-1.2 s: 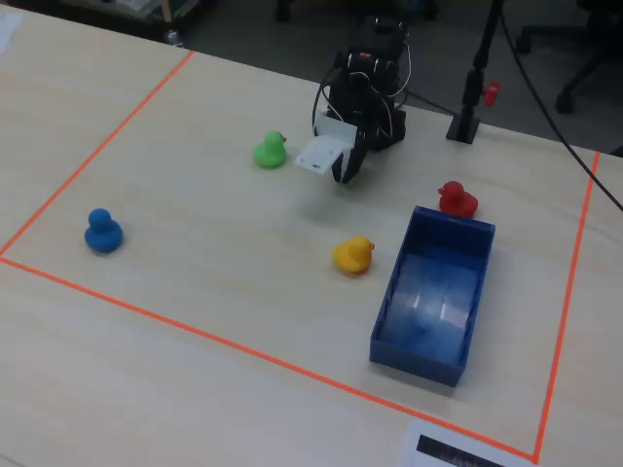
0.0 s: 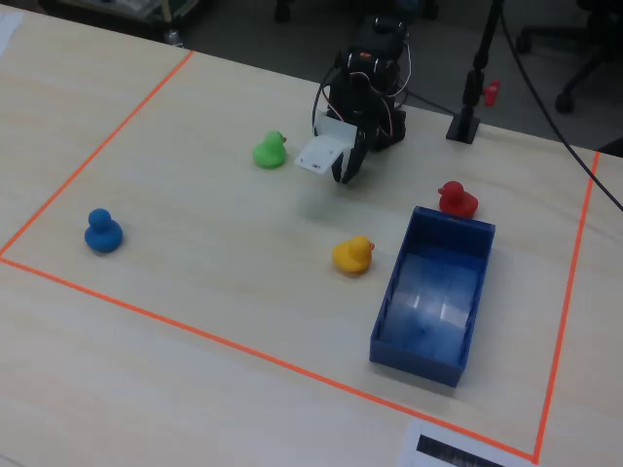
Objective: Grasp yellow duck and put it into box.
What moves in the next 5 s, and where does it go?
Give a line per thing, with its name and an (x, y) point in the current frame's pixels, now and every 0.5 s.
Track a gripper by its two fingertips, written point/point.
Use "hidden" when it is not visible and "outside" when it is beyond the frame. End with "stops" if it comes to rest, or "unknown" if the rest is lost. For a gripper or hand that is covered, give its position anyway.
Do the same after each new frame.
yellow rubber duck: (353, 255) (353, 255) (353, 255) (353, 255) (353, 255) (353, 255) (353, 255) (344, 252) (357, 227) (422, 233) (459, 278)
gripper: (340, 184)/(340, 184) (340, 184)/(340, 184) (340, 184)/(340, 184) (326, 179)/(338, 183) (335, 209)/(373, 222) (333, 238)/(370, 252) (334, 248)/(371, 262) (342, 262)/(355, 266) (329, 229)/(334, 231) (429, 237)/(434, 238) (457, 268)/(491, 275)

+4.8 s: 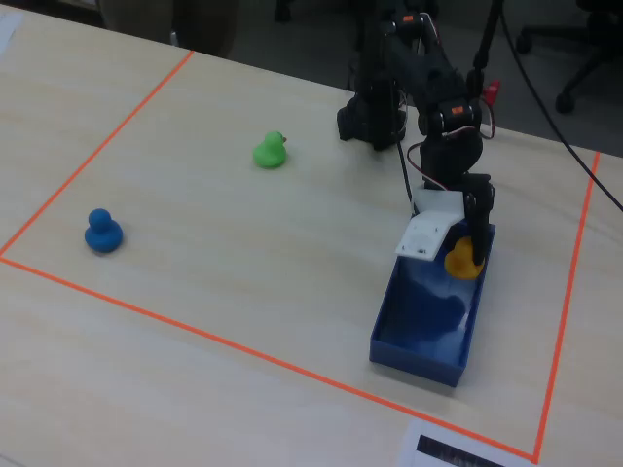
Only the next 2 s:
yellow rubber duck: (464, 259) (452, 306) stops
gripper: (461, 265)/(472, 267) (425, 243)/(468, 250) (325, 161)/(325, 161) (331, 187)/(331, 187) (335, 183)/(338, 184)

